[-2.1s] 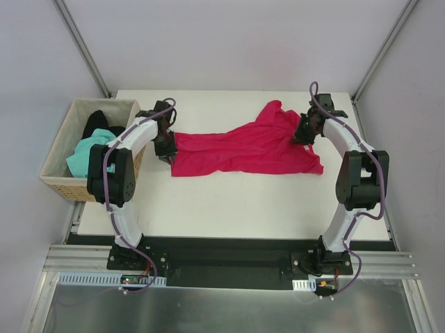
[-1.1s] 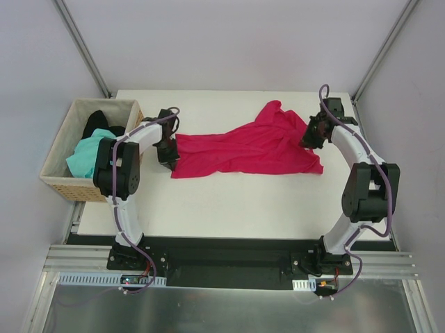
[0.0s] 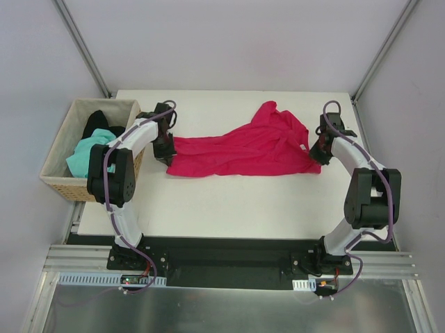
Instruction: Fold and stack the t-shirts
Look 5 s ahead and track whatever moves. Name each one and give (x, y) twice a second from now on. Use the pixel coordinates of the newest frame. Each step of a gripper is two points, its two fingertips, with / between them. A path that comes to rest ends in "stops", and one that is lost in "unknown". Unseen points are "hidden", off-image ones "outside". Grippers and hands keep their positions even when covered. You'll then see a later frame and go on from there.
robot's left gripper: (169, 165)/(170, 164) (167, 160)/(168, 160) (164, 156)/(165, 156) (163, 163)/(164, 162) (161, 164)/(164, 163) (160, 161)/(165, 160) (167, 154)/(171, 153) (168, 152)/(172, 152) (163, 159)/(166, 158) (162, 164)/(166, 163) (163, 164)/(166, 163)
robot's right gripper: (313, 160)/(316, 162) (312, 165)/(312, 165) (316, 164)/(316, 164) (320, 167)/(320, 167) (318, 159)/(323, 162) (315, 151)/(319, 154) (313, 146)/(317, 148) (313, 144)/(317, 146) (308, 158)/(312, 160) (307, 159)/(312, 162) (305, 160)/(309, 162)

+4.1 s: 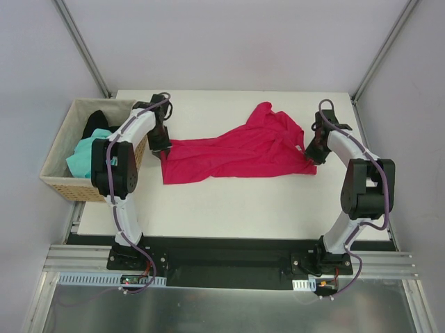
robot's right gripper: (308, 160)/(312, 163) (307, 161)/(311, 163) (306, 160)/(309, 162) (307, 153)/(310, 155) (306, 150)/(310, 152) (298, 143)/(303, 146) (294, 147)/(300, 149) (295, 153)/(295, 153) (298, 145)/(298, 145) (297, 140)/(297, 140) (299, 140)/(299, 140)

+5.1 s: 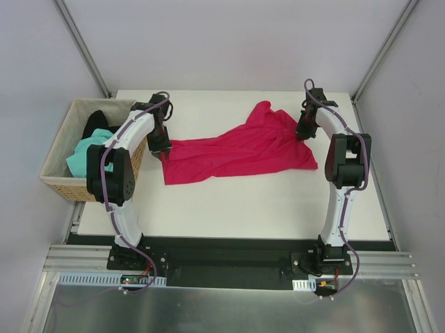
robot's left gripper: (161, 159)/(165, 158) (161, 161)/(164, 160) (163, 164)/(167, 163) (165, 171)/(168, 170) (168, 176)/(172, 175) (168, 176)/(172, 175) (167, 177)/(171, 176) (164, 177)/(168, 176) stops
robot's right gripper: (299, 140)/(299, 140) (294, 140)/(302, 142) (306, 142)/(311, 144) (306, 159)/(311, 162) (309, 158)/(313, 161) (309, 158)/(314, 160) (309, 157)/(314, 160) (309, 157)/(313, 160) (308, 157)/(313, 159) (307, 159)/(311, 162) (308, 164)/(310, 166)

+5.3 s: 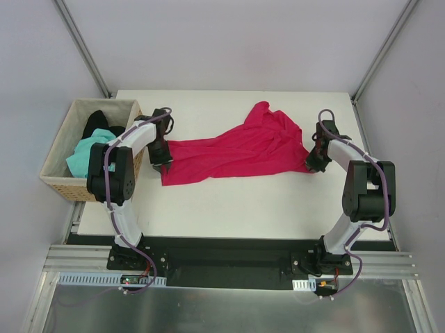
robot's right gripper: (310, 169)/(310, 170) (312, 167)/(313, 168) (313, 156)/(314, 157) (309, 157)/(313, 160) (310, 161)/(310, 161) (316, 160)/(316, 160) stops

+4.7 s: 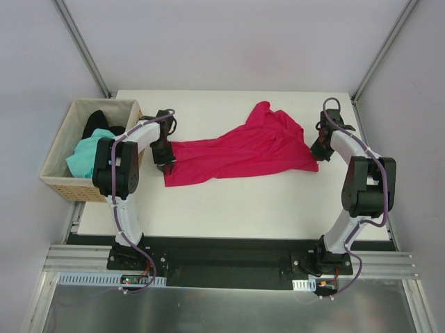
robot's left gripper: (167, 173)/(170, 173) (167, 174)/(170, 173) (169, 173)/(170, 173) (165, 167)/(166, 167) (163, 168)/(164, 168) (162, 171)/(163, 171) (161, 171)/(163, 171) (157, 168)/(166, 165) (167, 153)/(171, 152) stops
robot's right gripper: (317, 159)/(317, 159) (317, 160)/(317, 160) (317, 159)/(317, 159) (317, 159)/(317, 159) (317, 160)/(317, 160) (315, 162)/(317, 163) (313, 148)/(319, 151) (310, 136)/(317, 139) (299, 124)/(299, 124) (288, 132)/(288, 132) (289, 136)/(289, 136)

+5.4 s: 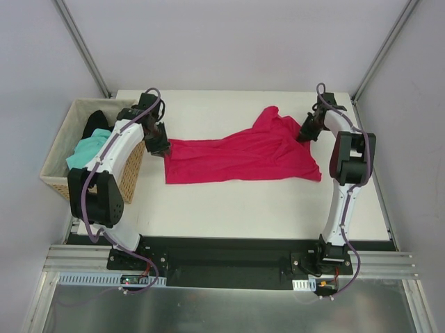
robot's left gripper: (165, 155)/(169, 154) (163, 159)/(167, 158) (164, 166)/(169, 164) (169, 171)/(174, 170) (172, 168)/(176, 167) (168, 169)/(172, 168) (167, 170)/(171, 169) stops
robot's right gripper: (298, 140)/(298, 140) (303, 143)/(305, 144) (312, 124)/(317, 127) (314, 153)/(317, 155) (317, 154)/(320, 156) (317, 155)/(320, 157) (319, 154)/(322, 156) (323, 152)/(325, 154) (324, 155)/(326, 156) (318, 169)/(322, 172) (316, 176)/(319, 179)

